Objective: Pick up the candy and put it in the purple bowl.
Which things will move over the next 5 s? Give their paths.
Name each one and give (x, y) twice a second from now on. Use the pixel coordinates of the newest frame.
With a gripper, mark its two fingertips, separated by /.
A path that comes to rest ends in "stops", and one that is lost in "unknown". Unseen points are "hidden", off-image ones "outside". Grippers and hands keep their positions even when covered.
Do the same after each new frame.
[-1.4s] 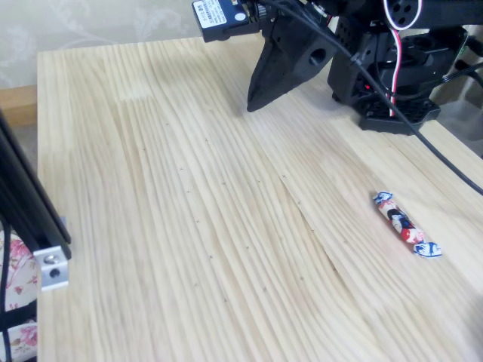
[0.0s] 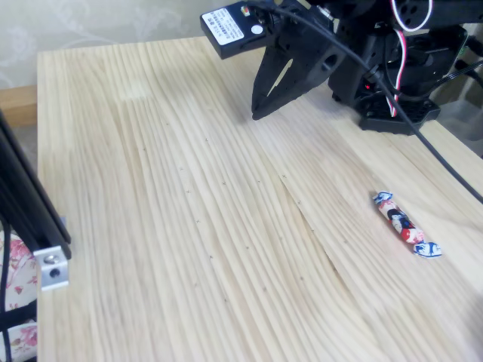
black gripper: (253, 115)/(255, 119) (256, 116)/(258, 119) (258, 116)/(260, 120) (258, 115)/(260, 119) (256, 113)/(258, 117) (256, 112)/(258, 115) (257, 112)/(259, 115) (255, 96)/(257, 100) (254, 87)/(256, 91) outside outside

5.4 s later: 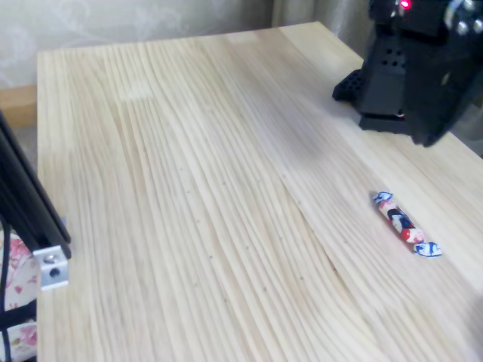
wrapped candy: (403, 224) (403, 224) (403, 224) (403, 224) (403, 224) (407, 218) (411, 210) (412, 195) hidden hidden hidden
black gripper: (417, 143)/(427, 146) (408, 172)/(427, 172) (398, 202)/(427, 198) (388, 222)/(422, 215) (378, 225)/(412, 218) (383, 222)/(411, 215) (392, 217)/(413, 211) (392, 206)/(415, 197) outside outside outside

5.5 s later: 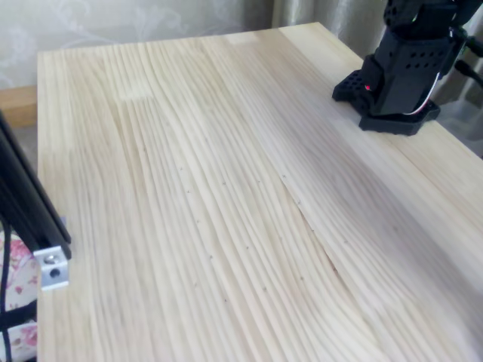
black gripper: outside outside outside outside outside outside outside (370, 168)/(377, 172) (288, 122)/(292, 126) (242, 96)/(244, 100) (248, 102)/(250, 105)

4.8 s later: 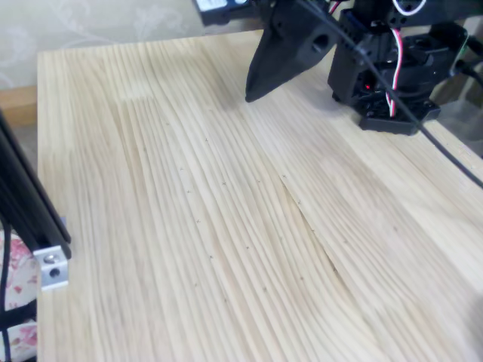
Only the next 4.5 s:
black gripper: (246, 99)/(248, 102) (250, 107)/(252, 110) (252, 110)/(254, 113) stops

